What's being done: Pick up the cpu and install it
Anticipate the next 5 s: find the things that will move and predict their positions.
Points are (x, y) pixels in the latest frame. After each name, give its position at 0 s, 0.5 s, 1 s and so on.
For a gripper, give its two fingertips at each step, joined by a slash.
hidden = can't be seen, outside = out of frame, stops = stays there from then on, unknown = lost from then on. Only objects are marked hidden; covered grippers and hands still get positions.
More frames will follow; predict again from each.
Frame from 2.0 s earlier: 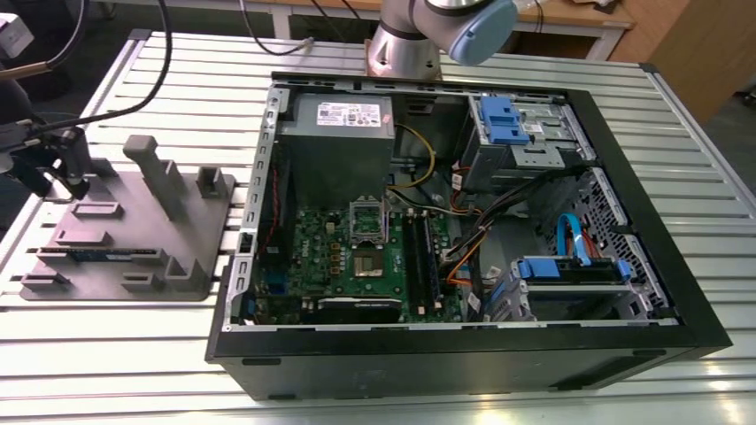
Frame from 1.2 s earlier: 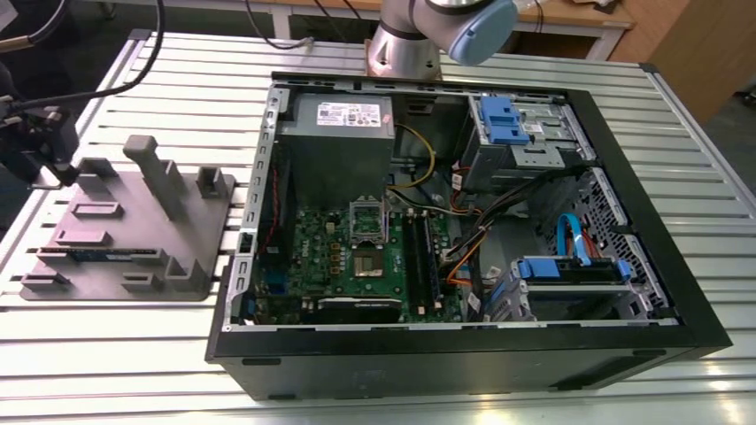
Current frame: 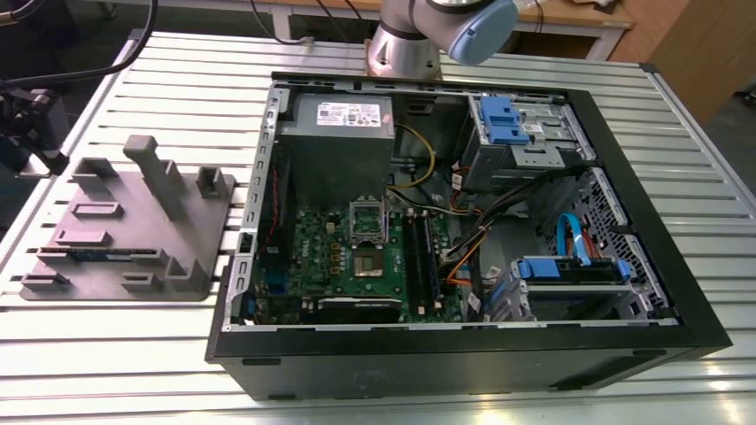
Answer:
square silver CPU: (34, 168) (32, 165) (27, 161) (22, 155) (18, 149) (16, 146) (14, 145) (12, 143) stops
gripper: (62, 185)/(28, 185) (61, 185)/(27, 184) (57, 180)/(22, 179) (51, 173)/(16, 173) (47, 169)/(11, 168) (45, 166)/(9, 165) (43, 164)/(6, 163) (42, 163)/(5, 162) stops

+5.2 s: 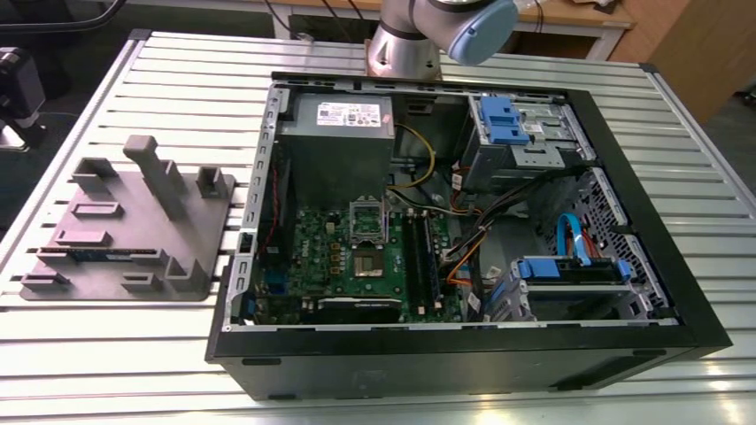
square silver CPU: (8, 139) (7, 138) (5, 136) (4, 135) (3, 134) (2, 133) (1, 131) stops
gripper: (38, 159)/(1, 158) (37, 157)/outside (35, 155)/outside (34, 154)/outside (34, 154)/outside (32, 152)/outside (31, 150)/outside (30, 149)/outside stops

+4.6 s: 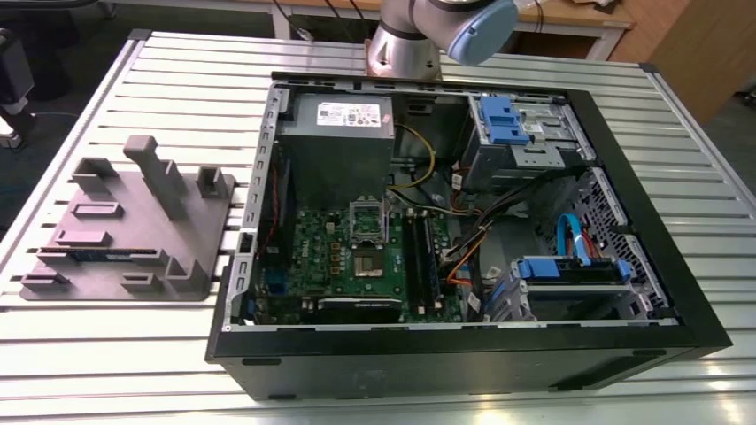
gripper: (27, 147)/outside (26, 146)/outside (25, 144)/outside (24, 142)/outside (22, 141)/outside (21, 139)/outside stops

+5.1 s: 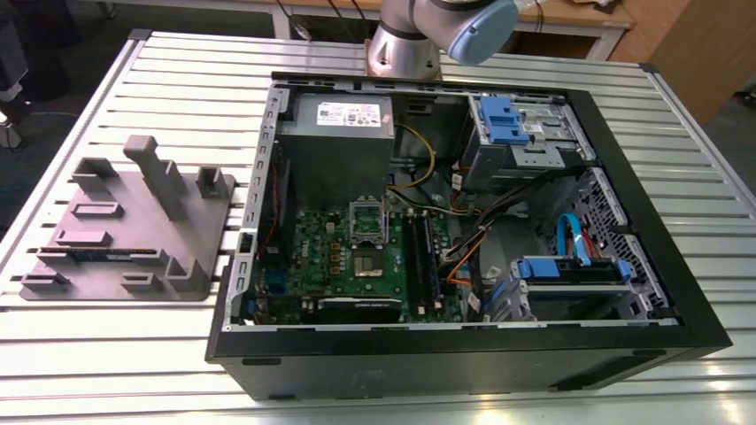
square silver CPU: (0, 118) (6, 117) (11, 117) (17, 116) (24, 116) (32, 116) (40, 116) (49, 116) (58, 116) (67, 116) (76, 117)
gripper: (20, 135)/outside (28, 135)/outside (36, 135)/outside (44, 135)/(4, 134) (52, 135)/(13, 134) (60, 135)/(21, 134) (68, 135)/(29, 134) (75, 135)/(36, 134) (86, 135)/(47, 134) (94, 135)/(55, 134) (101, 135)/(63, 134)

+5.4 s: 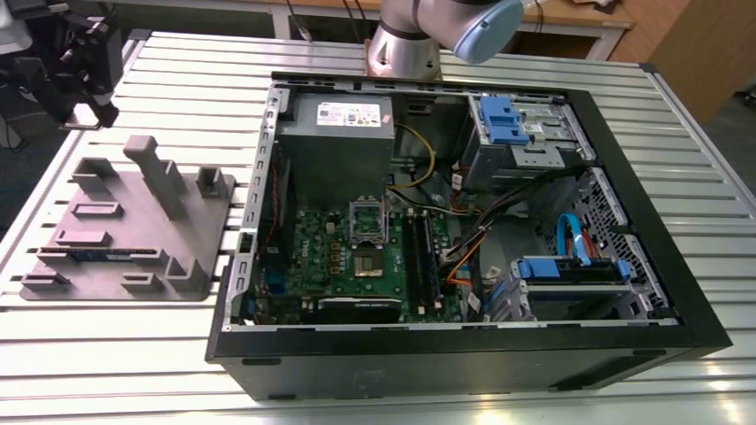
square silver CPU: (83, 117) (93, 117) (103, 118) (113, 118) (124, 118) (134, 118) (143, 119) (152, 119) (160, 119) (168, 120) (175, 120)
gripper: (108, 135)/(69, 135) (118, 136)/(79, 135) (128, 136)/(89, 135) (138, 136)/(100, 135) (148, 136)/(109, 135) (158, 136)/(120, 135) (167, 136)/(129, 135) (176, 136)/(137, 135) (183, 136)/(145, 135) (190, 136)/(152, 135) (197, 136)/(159, 135)

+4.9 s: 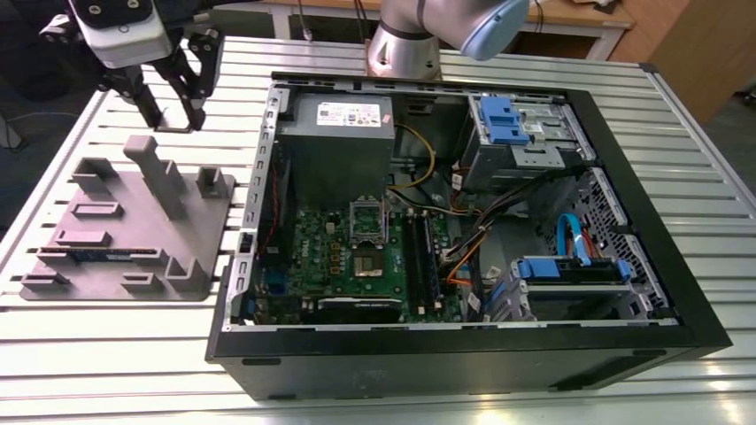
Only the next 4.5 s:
square silver CPU: (174, 120) (179, 120) (185, 120) (190, 120) (196, 121) (201, 122) (207, 122) (214, 122) (222, 122) (230, 123)
gripper: (196, 136)/(158, 135) (202, 136)/(164, 135) (208, 136)/(170, 135) (213, 136)/(176, 135) (218, 136)/(181, 135) (224, 137)/(186, 136) (229, 137)/(192, 136) (235, 137)/(198, 136) (243, 137)/(206, 136) (253, 137)/(215, 136)

